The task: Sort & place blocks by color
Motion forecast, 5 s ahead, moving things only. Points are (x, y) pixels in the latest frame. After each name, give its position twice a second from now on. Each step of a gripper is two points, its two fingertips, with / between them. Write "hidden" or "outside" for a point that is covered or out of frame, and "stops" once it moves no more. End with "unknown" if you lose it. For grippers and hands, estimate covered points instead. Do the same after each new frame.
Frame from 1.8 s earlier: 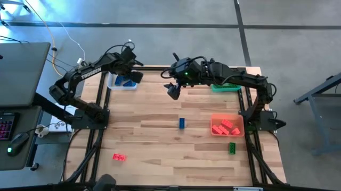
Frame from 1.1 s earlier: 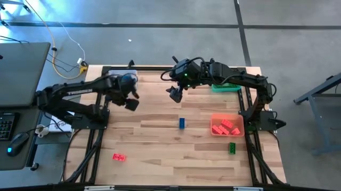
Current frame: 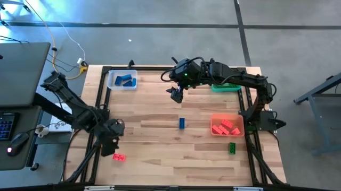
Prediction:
red block: (119, 157) (119, 157) (119, 157) (119, 157) hidden hidden hidden (152, 119) (157, 112) (164, 104) (166, 100)
robot's left gripper: (119, 140)/(118, 148) (118, 148)/(117, 156) (120, 152)/(118, 160) (118, 153)/(117, 161) (117, 153)/(116, 161) (118, 158)/(117, 162) (135, 142)/(135, 146) (150, 122)/(150, 126) (162, 110)/(162, 114) (168, 103)/(167, 107) (169, 102)/(168, 106)
robot's right gripper: (167, 91)/(171, 81) (167, 91)/(171, 81) (168, 93)/(171, 83) (168, 93)/(172, 83) (168, 93)/(172, 83) (168, 93)/(172, 83) (166, 97)/(169, 87) (167, 104)/(167, 93) (164, 108)/(163, 97) (164, 107)/(163, 96) (163, 104)/(163, 96)

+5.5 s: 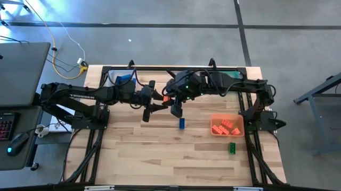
red block: (166, 100) (173, 101) hidden hidden hidden hidden hidden hidden hidden hidden (217, 121)
robot's right gripper: (163, 103)/(164, 99) (169, 104)/(171, 100) (184, 106)/(187, 103) (197, 110)/(201, 108) (209, 118)/(212, 116) (219, 122)/(223, 120) (220, 122)/(224, 121) (218, 122)/(224, 121) (216, 122)/(223, 121) (218, 134)/(225, 134) (226, 143)/(234, 143)

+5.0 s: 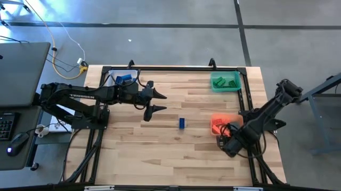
green block: hidden hidden hidden hidden hidden hidden (206, 139) (195, 124) (183, 105) (176, 95) (180, 84)
robot's left gripper: (167, 99)/(167, 108) (167, 99)/(167, 108) (167, 99)/(167, 108) (167, 98)/(167, 107) (167, 98)/(167, 107) (167, 98)/(167, 107) (166, 95)/(167, 103) (167, 94)/(167, 100) (169, 98)/(166, 106) (169, 94)/(168, 101) (169, 89)/(168, 97)
robot's right gripper: (226, 143)/(234, 143) (228, 147)/(236, 146) (230, 150)/(238, 149) (228, 150)/(236, 150) (228, 153)/(234, 153) (219, 157)/(223, 157) (203, 145)/(206, 144) (191, 129)/(194, 128) (181, 111)/(184, 108) (174, 99)/(176, 96) (175, 92)/(177, 88)

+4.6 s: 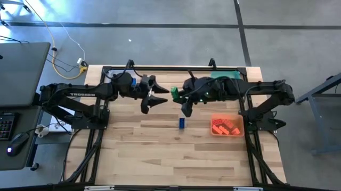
green block: (175, 93) (181, 82) (200, 78) (215, 75) hidden (224, 81) (224, 82) hidden hidden (224, 82) (224, 82)
robot's left gripper: (169, 92)/(168, 100) (169, 89)/(168, 97) (169, 90)/(169, 98) (166, 93)/(167, 100) (166, 93)/(167, 100) (166, 92)/(167, 99) (165, 93)/(166, 100) (159, 96)/(162, 103) (155, 93)/(158, 100) stops
robot's right gripper: (174, 99)/(175, 95) (178, 87)/(180, 84) (203, 74)/(206, 72) (217, 77)/(220, 74) (225, 83)/(228, 80) (225, 83)/(228, 81) (225, 82)/(232, 78) (211, 91)/(218, 87) (197, 109)/(205, 107) (181, 115)/(189, 115) (177, 120)/(185, 121)

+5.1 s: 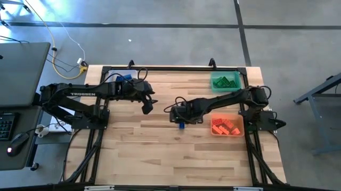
blue block: (182, 123) (182, 123) hidden hidden hidden (172, 84) (169, 85) (166, 84) (164, 84) (156, 82) (148, 81)
robot's left gripper: (155, 94)/(157, 101) (155, 94)/(157, 101) (155, 94)/(157, 101) (156, 89)/(158, 97) (162, 88)/(163, 95) (167, 84)/(167, 92) (168, 82)/(167, 89) (168, 79)/(167, 86) (168, 80)/(167, 85) (167, 82)/(167, 85) (146, 78)/(148, 80)
robot's right gripper: (177, 121)/(186, 122) (178, 124)/(186, 125) (181, 127)/(184, 127) (178, 118)/(182, 117) (177, 99)/(180, 98) (171, 89)/(172, 87) (169, 91)/(170, 88) (166, 90)/(166, 87) (163, 90)/(164, 87) (164, 89)/(165, 83) (167, 90)/(170, 85)

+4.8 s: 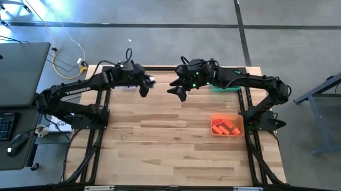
blue block: (148, 81) hidden (126, 79) stops
robot's left gripper: (154, 78)/(156, 81) (133, 74)/(136, 76) (127, 76)/(131, 78) (129, 74)/(135, 77) (142, 78)/(145, 83) (139, 100)/(138, 106) (135, 108)/(132, 114) (135, 103)/(134, 109) stops
robot's right gripper: (167, 91)/(170, 85) (168, 87)/(170, 82) (168, 87)/(170, 82) (168, 87)/(170, 82) (167, 87)/(170, 81) (166, 85)/(170, 81) (170, 85)/(173, 81) (205, 72)/(209, 67) (217, 88)/(219, 83) (213, 101)/(214, 95) (212, 103)/(212, 97)

